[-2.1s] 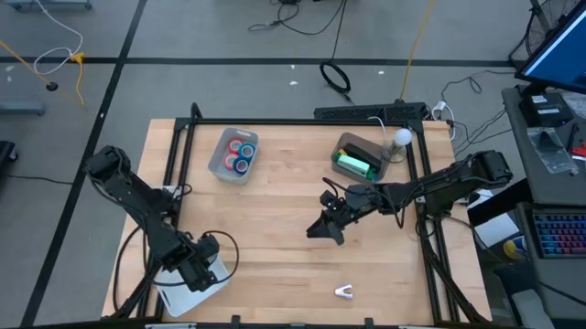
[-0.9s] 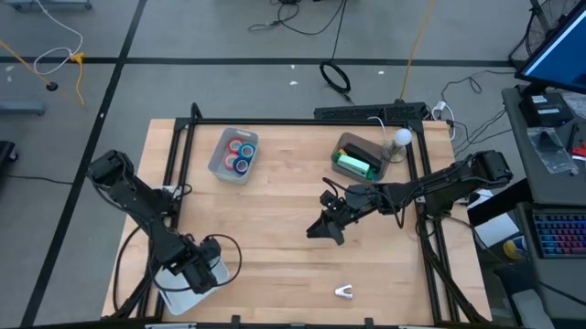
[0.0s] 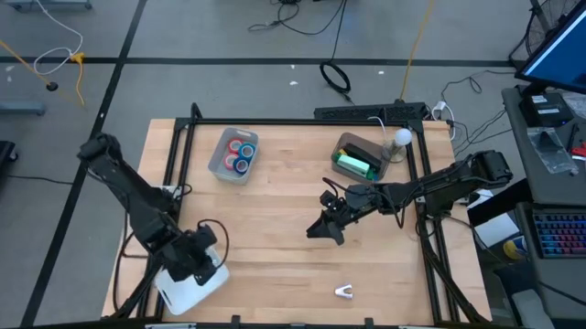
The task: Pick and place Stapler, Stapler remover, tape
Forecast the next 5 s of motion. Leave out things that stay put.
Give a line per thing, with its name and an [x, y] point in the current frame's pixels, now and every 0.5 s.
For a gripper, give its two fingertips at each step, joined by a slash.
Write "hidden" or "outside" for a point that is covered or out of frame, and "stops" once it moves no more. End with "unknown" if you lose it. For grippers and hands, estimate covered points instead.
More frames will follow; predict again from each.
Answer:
white and purple staple remover: [343, 292] [343, 292] [343, 292] [343, 292] [343, 292] [343, 292] [343, 292] [343, 292] [343, 292] [343, 290] [334, 277]
robot's left gripper: [211, 263]/[215, 269] [233, 248]/[234, 255] [234, 247]/[236, 254] [235, 248]/[236, 254] [235, 248]/[236, 254] [235, 248]/[236, 254] [236, 247]/[238, 253] [240, 242]/[241, 247] stops
robot's right gripper: [307, 236]/[307, 232] [306, 235]/[306, 232] [315, 251]/[313, 248] [344, 264]/[343, 259] [364, 279]/[362, 272] [354, 287]/[350, 281] [351, 284]/[347, 279] [347, 290]/[343, 285] [345, 289]/[343, 285] [344, 287]/[344, 287] [334, 274]/[334, 274]

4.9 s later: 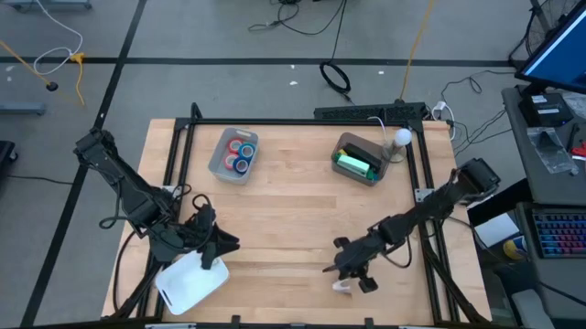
white and purple staple remover: [342, 287] [312, 248] [301, 225] [297, 214] [294, 206] [294, 207] [295, 209] [293, 218] [274, 240] hidden hidden
robot's left gripper: [240, 241]/[241, 247] [256, 229]/[257, 235] [285, 218]/[285, 226] [295, 215]/[295, 222] [297, 212]/[296, 219] [297, 216]/[297, 217] [297, 219]/[297, 219] [295, 228]/[295, 228] [280, 244]/[280, 244] [218, 273]/[218, 273] [177, 290]/[177, 290]
robot's right gripper: [340, 281]/[340, 281] [310, 242]/[310, 242] [306, 212]/[306, 212] [301, 207]/[301, 207] [300, 197]/[300, 197] [300, 197]/[300, 197] [300, 199]/[300, 198] [298, 209]/[297, 202] [309, 232]/[303, 223] [311, 239]/[306, 231] [311, 239]/[306, 231]

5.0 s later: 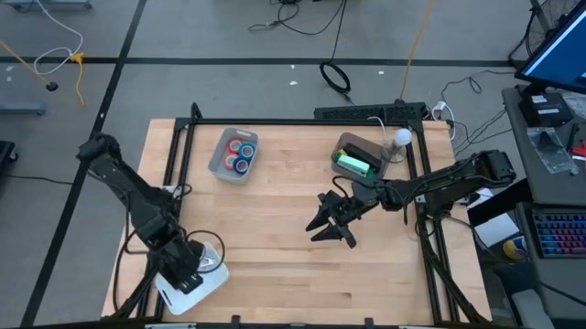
robot's left gripper: [177, 289]/[177, 289] [185, 290]/[185, 290] [188, 285]/[188, 285] [185, 287]/[185, 287] [183, 286]/[187, 288] [205, 278]/[210, 282] [216, 208]/[216, 215] [209, 203]/[208, 210] [219, 197]/[218, 204] [206, 183]/[206, 190] [206, 184]/[205, 190]
robot's right gripper: [311, 239]/[306, 231] [310, 239]/[306, 230] [310, 239]/[306, 230] [310, 239]/[306, 230] [310, 239]/[306, 231] [311, 240]/[308, 232] [314, 238]/[310, 230] [330, 229]/[325, 219] [350, 219]/[346, 210] [359, 213]/[355, 205] [362, 213]/[357, 205]

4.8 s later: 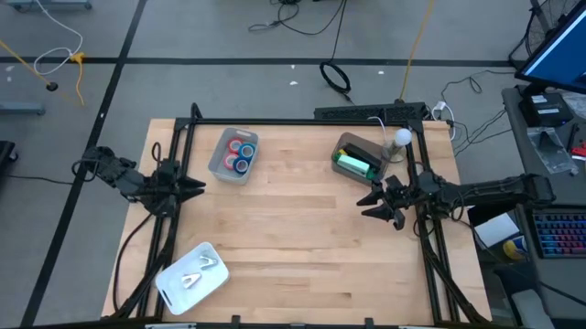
robot's left gripper: [206, 185]/[206, 191] [205, 184]/[205, 190] [205, 181]/[204, 188] [215, 196]/[214, 203] [221, 201]/[220, 208] [224, 198]/[222, 205] stops
robot's right gripper: [361, 213]/[357, 206] [367, 213]/[362, 204] [368, 210]/[364, 202] [368, 210]/[364, 202] [367, 211]/[363, 202] [367, 210]/[363, 202] [365, 204]/[362, 195] stops

